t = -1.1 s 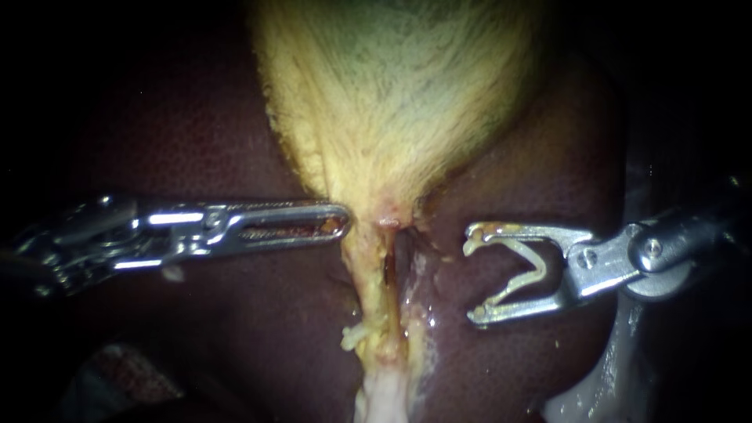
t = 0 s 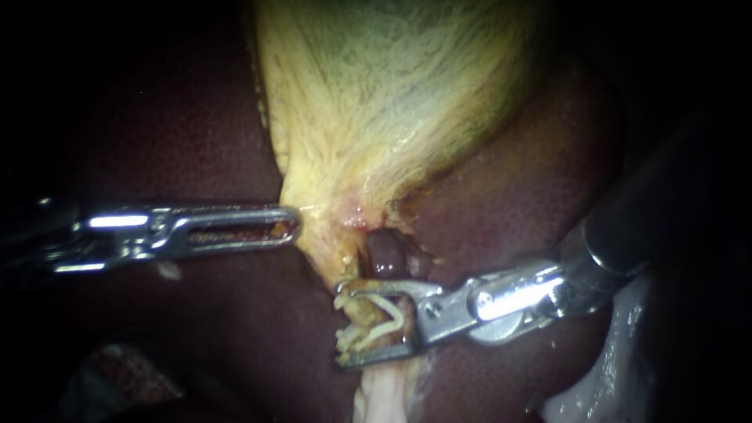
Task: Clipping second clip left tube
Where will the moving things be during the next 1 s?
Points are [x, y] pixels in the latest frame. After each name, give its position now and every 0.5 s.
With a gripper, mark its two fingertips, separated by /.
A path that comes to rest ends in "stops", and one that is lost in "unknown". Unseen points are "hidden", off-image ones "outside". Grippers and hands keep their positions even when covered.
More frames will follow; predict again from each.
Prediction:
white surgical clip: [371, 320] [398, 298] [368, 311]
right gripper: [337, 288]/[337, 361] [370, 266]/[370, 334] [355, 278]/[331, 345]

